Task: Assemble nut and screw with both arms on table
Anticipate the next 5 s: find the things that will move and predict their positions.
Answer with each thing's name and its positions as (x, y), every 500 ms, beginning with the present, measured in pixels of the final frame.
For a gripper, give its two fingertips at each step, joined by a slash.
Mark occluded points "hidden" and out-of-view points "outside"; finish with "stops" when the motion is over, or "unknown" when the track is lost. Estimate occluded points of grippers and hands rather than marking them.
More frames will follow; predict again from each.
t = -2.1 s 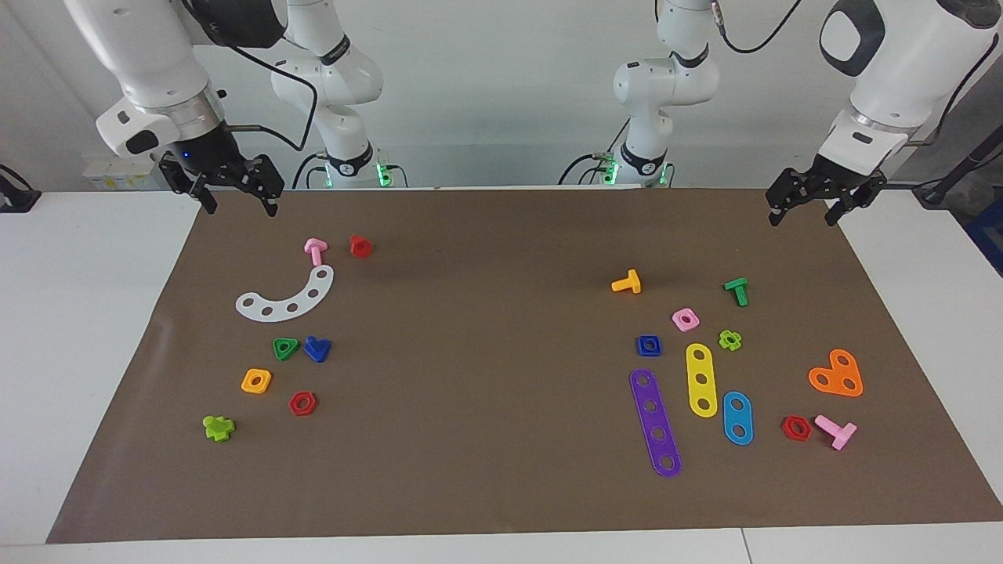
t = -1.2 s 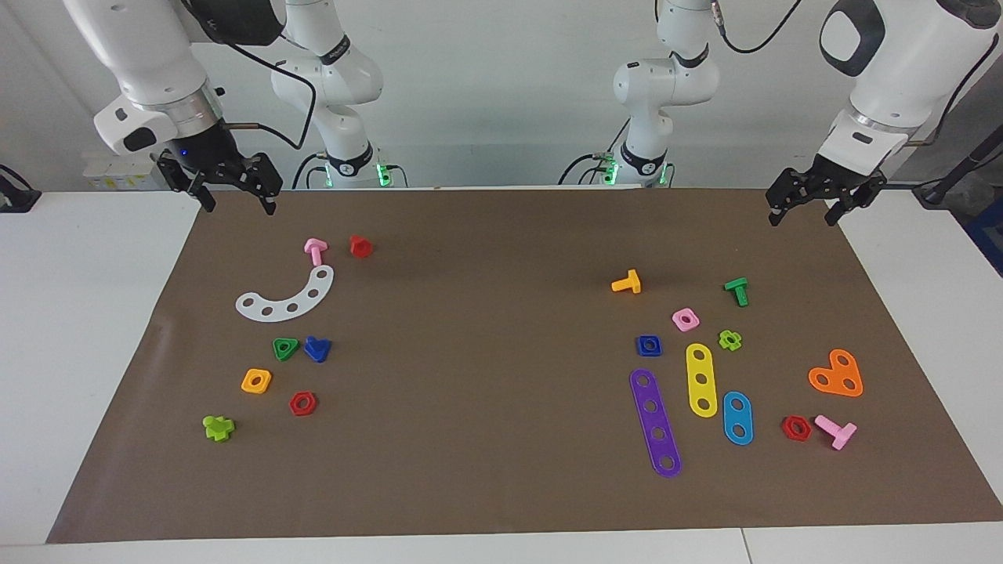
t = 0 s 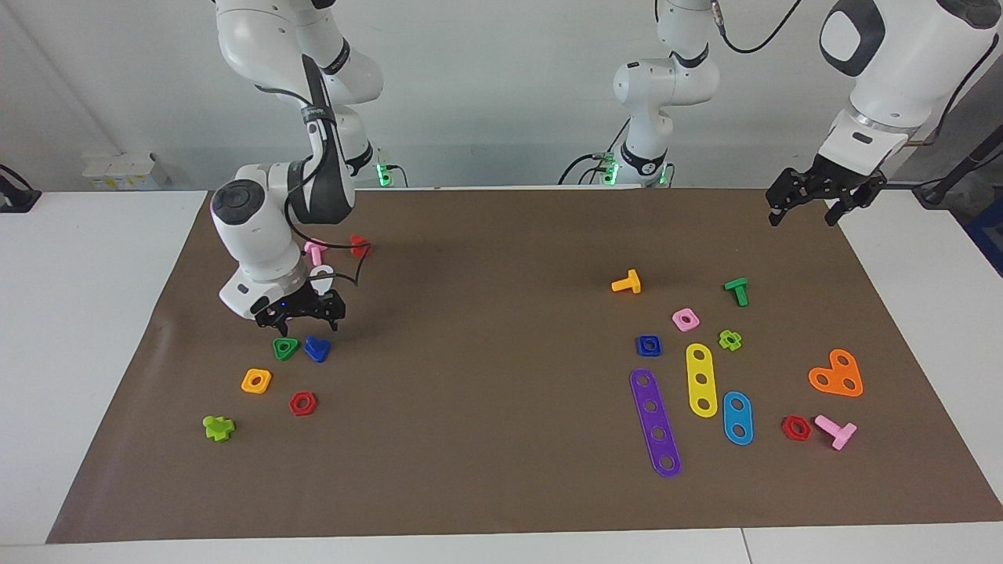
blue screw: (317, 349) (317, 349) (317, 349) (316, 350) (349, 341) (410, 324) (496, 323) (519, 329) stops
robot's right gripper: (286, 332)/(332, 328) (296, 337)/(327, 334) (302, 344)/(325, 342) (310, 345)/(319, 344) (310, 344)/(318, 343) (400, 318)/(410, 319) (497, 319)/(505, 320) (517, 327)/(526, 328) (509, 328)/(531, 329) (467, 319)/(513, 325) (325, 286)/(374, 297)

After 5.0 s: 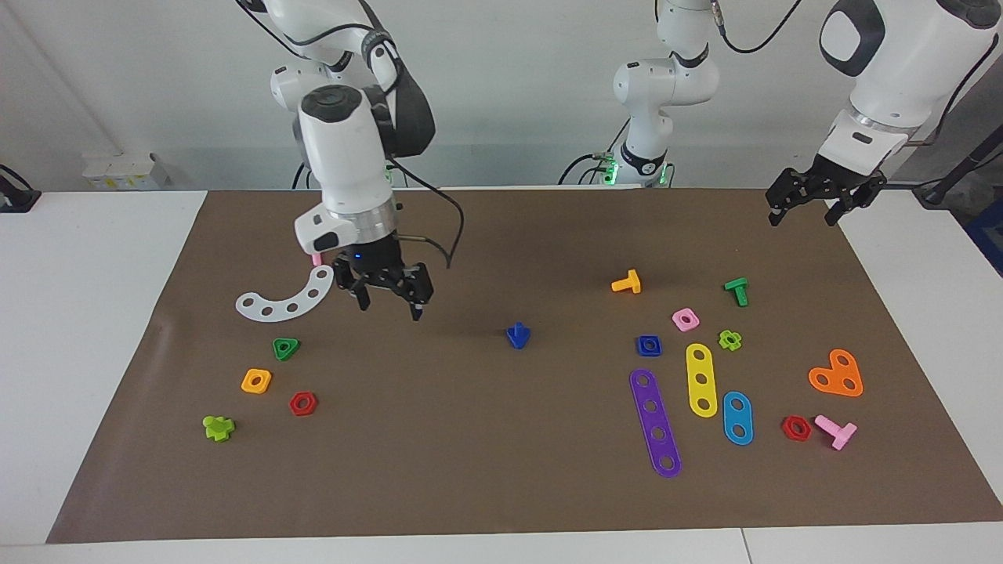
robot's left gripper: (775, 220)/(828, 220) (768, 219)/(821, 219) (723, 242)/(771, 242) (673, 302)/(718, 299) (639, 329)/(678, 328) (637, 337)/(675, 336) (637, 337)/(675, 336) (637, 338)/(674, 337) (636, 339)/(673, 338) (629, 342)/(663, 342) (631, 342)/(662, 343)
robot's right gripper: (327, 288)/(376, 298) (231, 224)/(283, 233) (203, 192)/(259, 199) stops

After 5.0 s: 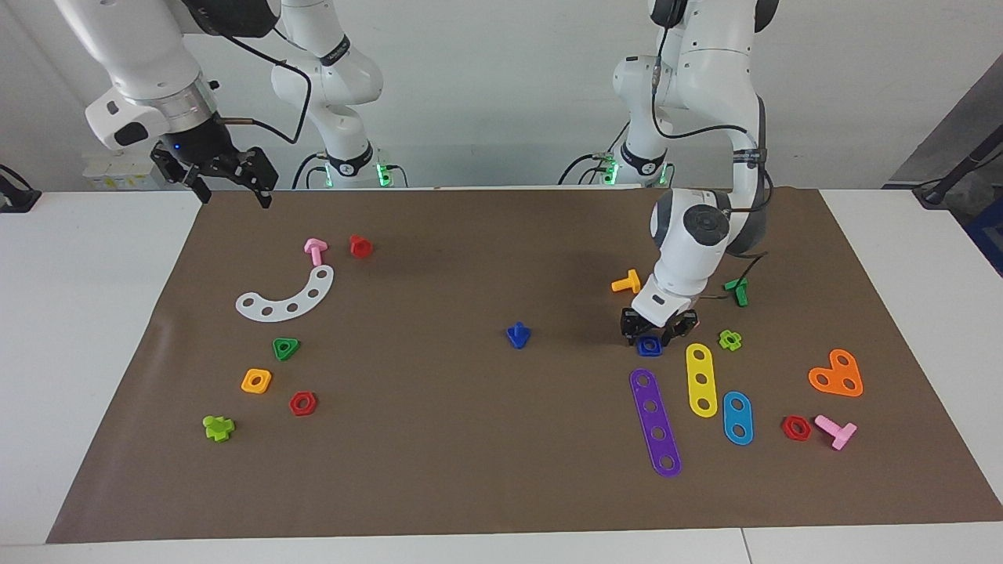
blue square nut: (649, 345) (649, 345) (649, 346) (649, 348) (612, 343) (550, 327) (528, 329) (524, 326) stops
robot's left gripper: (631, 342)/(662, 343) (633, 342)/(661, 343) (636, 342)/(658, 343) (638, 344)/(659, 344) (599, 340)/(620, 340) (534, 322)/(555, 321) (515, 325)/(536, 324) (510, 324)/(532, 323) stops

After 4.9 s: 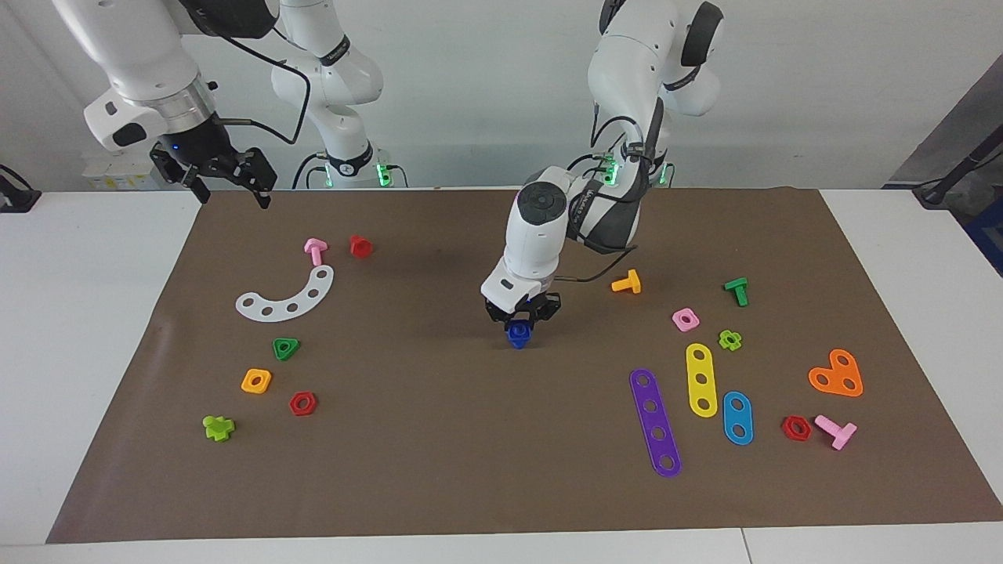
robot's left gripper: (507, 328)/(528, 327) (507, 326)/(528, 325) (508, 325)/(529, 323) (509, 326)/(530, 325) (509, 327)/(530, 325) (507, 325)/(529, 324) (508, 323)/(530, 321) (507, 324)/(527, 322) (508, 327)/(528, 325) (498, 326)/(537, 323) (553, 330)/(593, 321)

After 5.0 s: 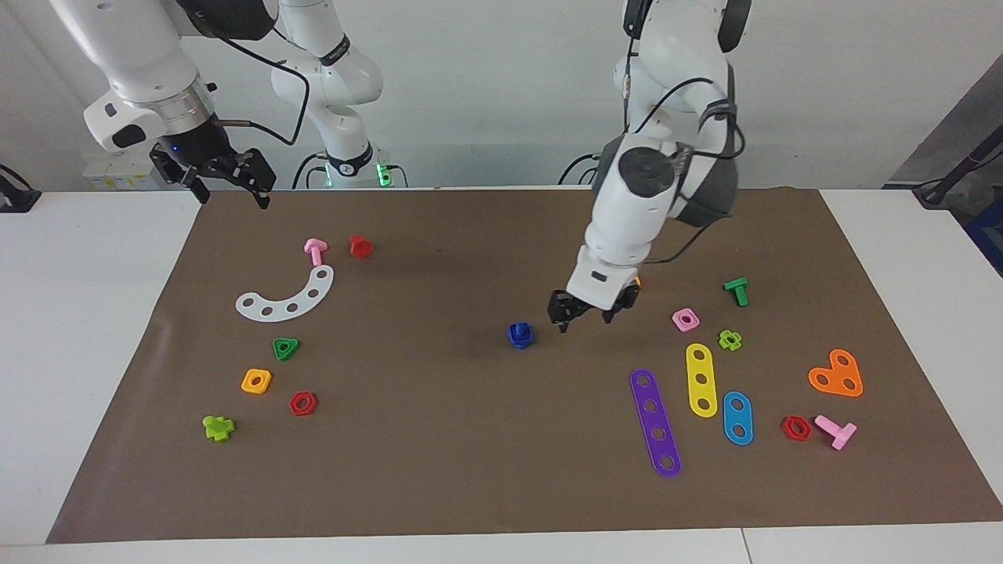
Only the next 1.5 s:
robot's left gripper: (550, 330)/(591, 322) (706, 279)/(750, 274) (741, 212)/(792, 206) (742, 211)/(792, 205)

